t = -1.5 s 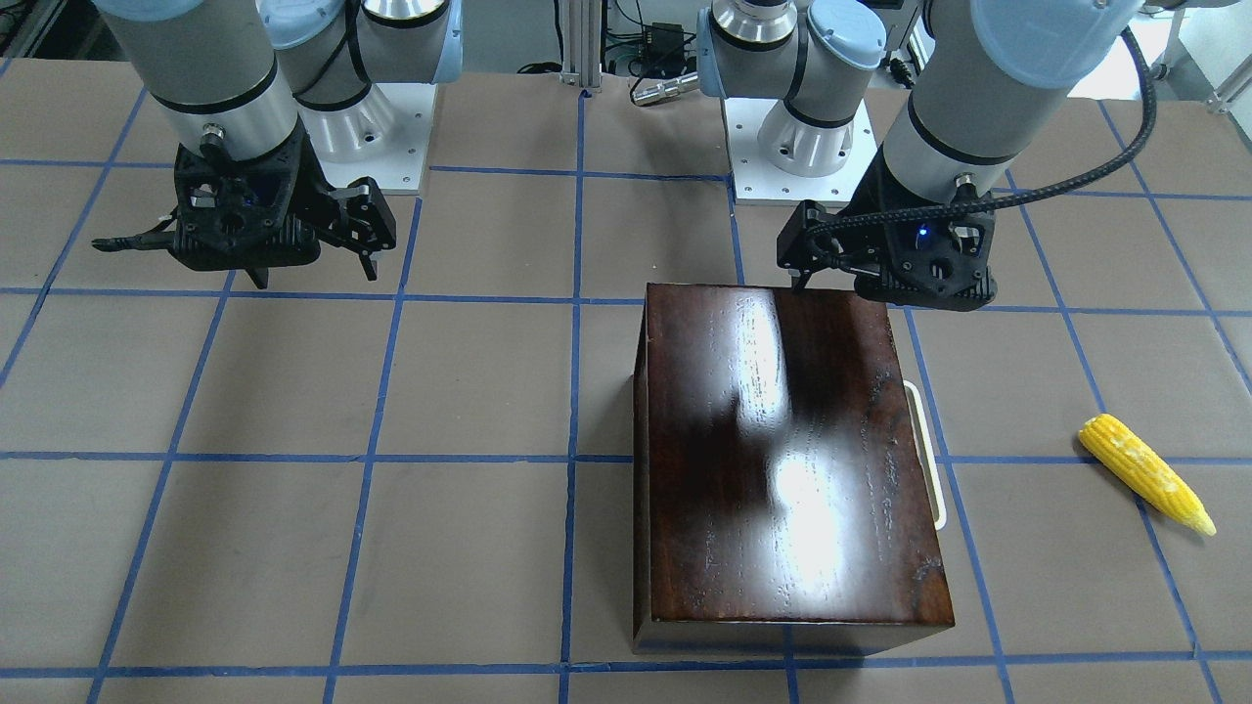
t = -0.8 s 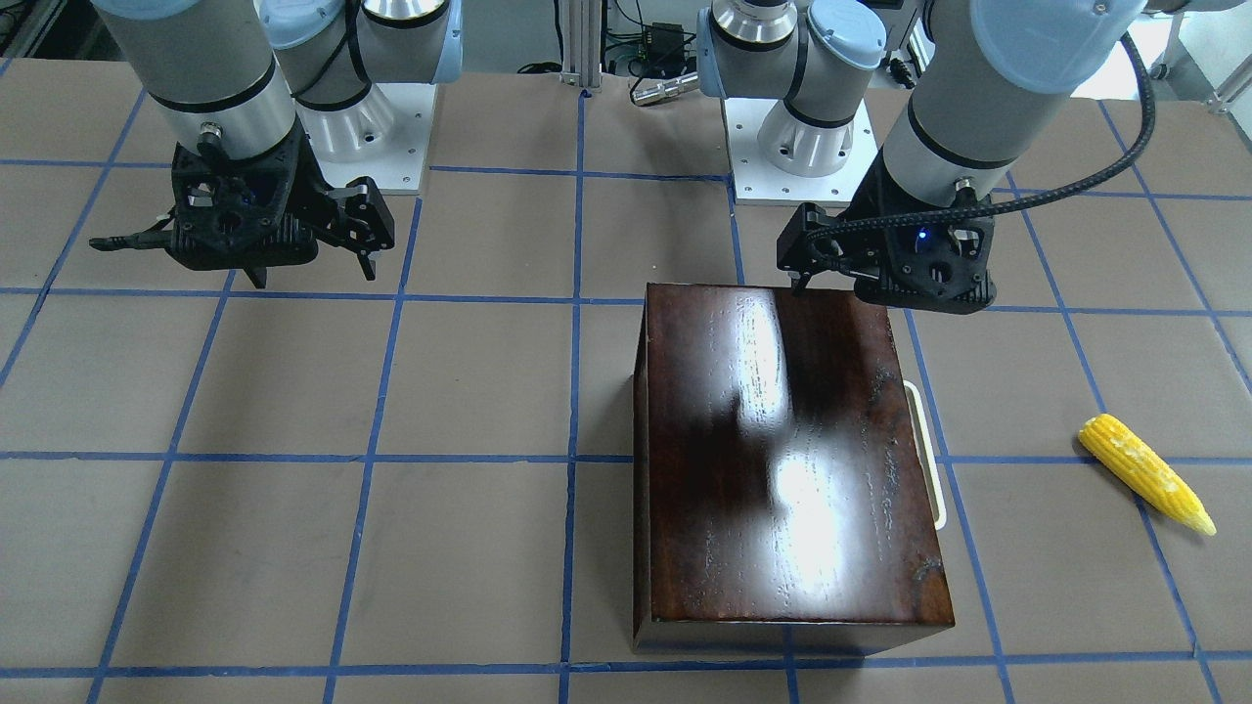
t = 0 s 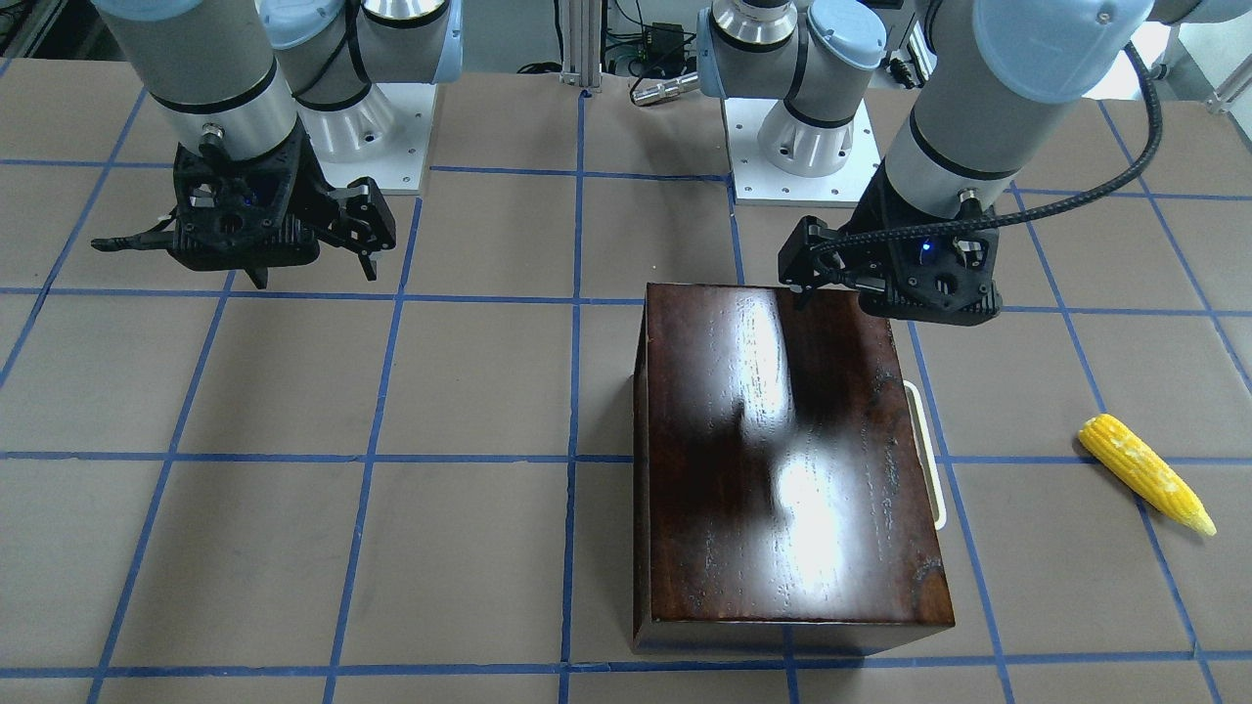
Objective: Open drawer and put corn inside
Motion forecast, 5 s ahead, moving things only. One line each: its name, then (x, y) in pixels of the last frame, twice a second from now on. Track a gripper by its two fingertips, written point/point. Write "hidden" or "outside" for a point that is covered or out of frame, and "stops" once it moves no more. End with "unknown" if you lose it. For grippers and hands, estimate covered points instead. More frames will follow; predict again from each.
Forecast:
robot's left gripper: (890, 312)/(797, 303) (891, 316)/(798, 307) (895, 316)/(800, 304) (921, 319)/(826, 310) (1080, 334)/(988, 329) (1124, 383)/(1041, 371) (1077, 446)/(1005, 426) (1031, 470)/(968, 449) (1000, 486)/(943, 464) (979, 490)/(924, 468) (965, 490)/(912, 467)

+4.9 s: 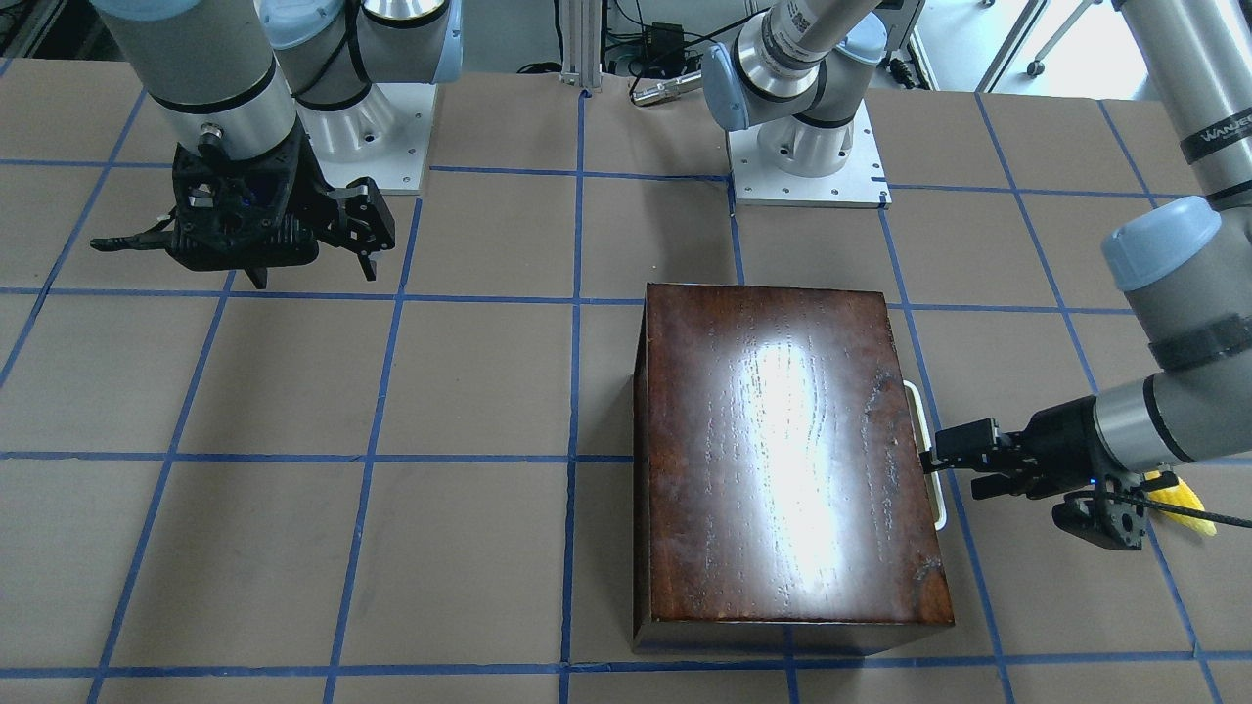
wooden drawer with white handle: (812, 463) (815, 463) (818, 463) (822, 463) (837, 463) (854, 463) (870, 463) (887, 463) (903, 463) (917, 463) (928, 463)
robot's left gripper: (967, 490)/(913, 467) (964, 493)/(911, 471) (971, 500)/(917, 478) (981, 502)/(926, 479) (998, 505)/(940, 480) (1015, 508)/(954, 478) (1029, 510)/(966, 478) (1051, 508)/(988, 474) (1073, 507)/(1009, 473) (1093, 507)/(1028, 472) (1111, 510)/(1045, 474)

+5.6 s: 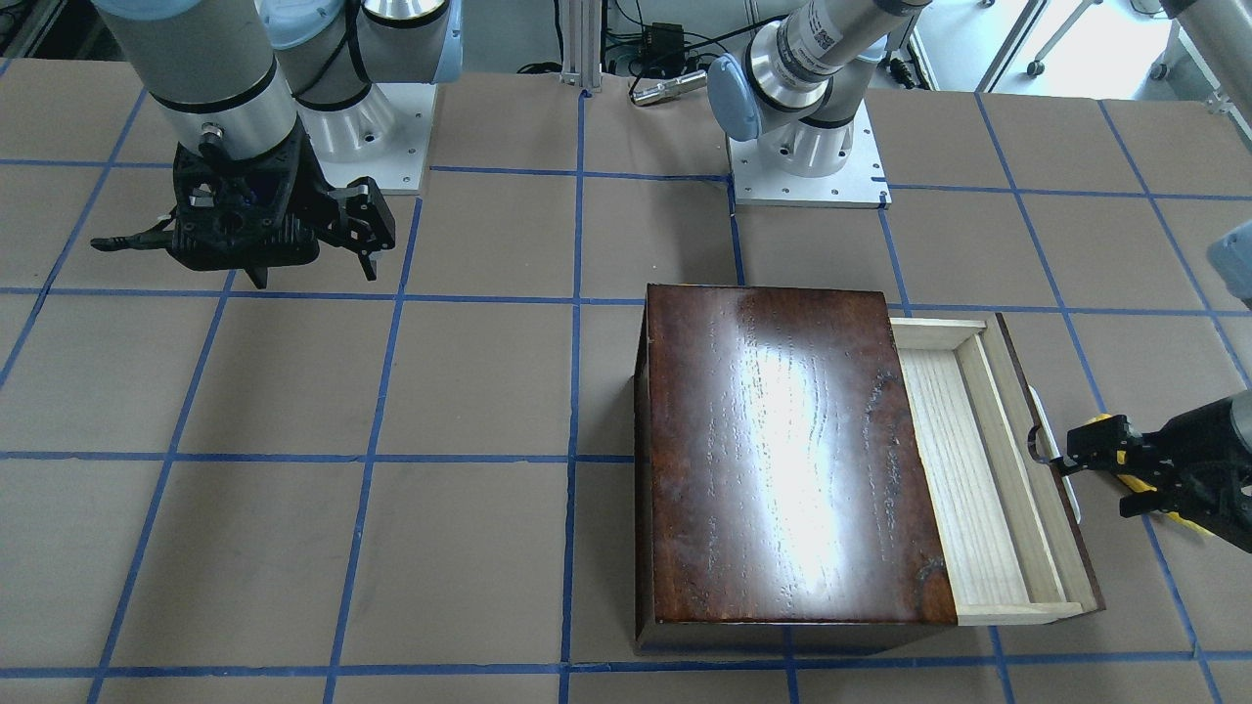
yellow corn cob: (1144, 471) (1144, 471) (1144, 471) (1144, 471) (1144, 471) (1144, 471) (1144, 472) (1151, 471) (1183, 457) (1215, 443) (1235, 433)
robot's left gripper: (1124, 504)/(1057, 468) (1161, 478)/(1087, 451) (1222, 437)/(1157, 434) (1205, 426)/(1156, 443) (1186, 435)/(1141, 459) (1175, 445)/(1127, 469) (1161, 454)/(1113, 474) (1144, 465)/(1119, 474) (1162, 466)/(1140, 474) (1212, 461)/(1190, 469) outside

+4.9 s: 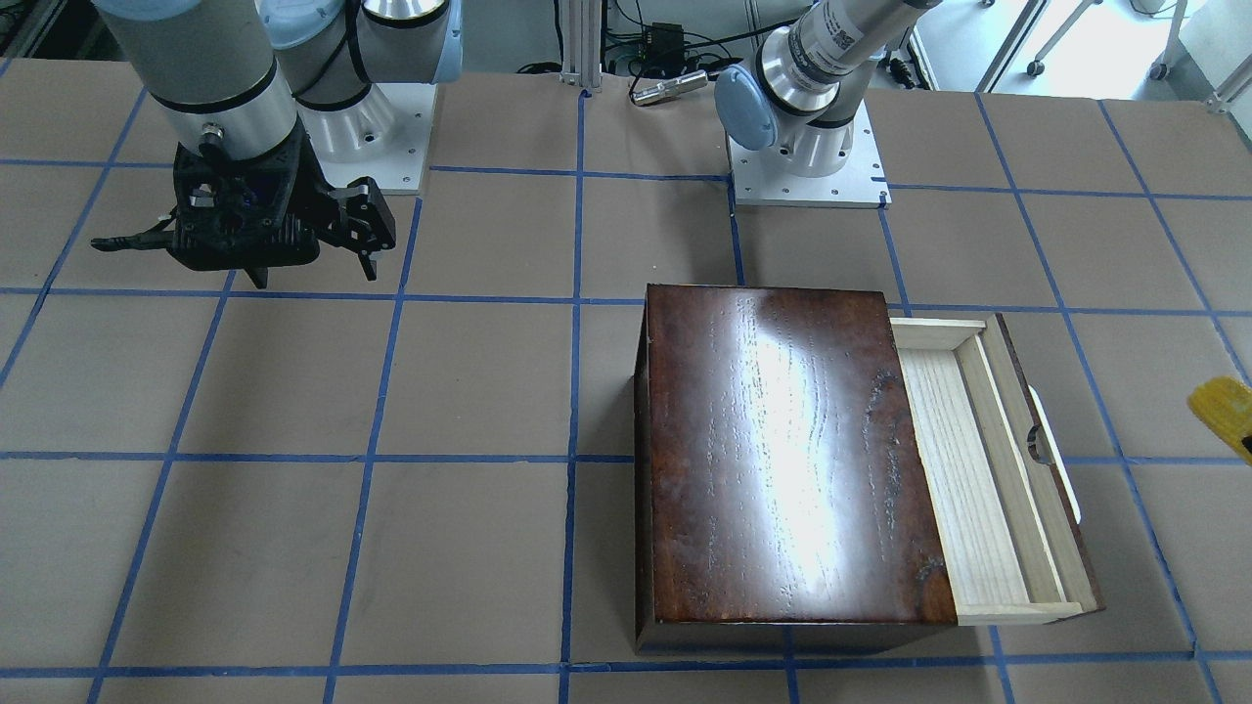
yellow corn cob: (1240, 432) (1215, 438) (1183, 444) (1090, 450) (997, 455) (978, 466) (980, 472) stops
robot's left gripper: outside (1239, 441)/(1216, 444) (1121, 448)/(1096, 447) (1027, 443)/(1004, 439) (996, 446)/(974, 441) (979, 454)/(958, 449) (993, 470)/(937, 456) (1018, 463)/(938, 444) (1025, 447)/(935, 425) (939, 413)/(844, 398) (884, 342)/(789, 340)

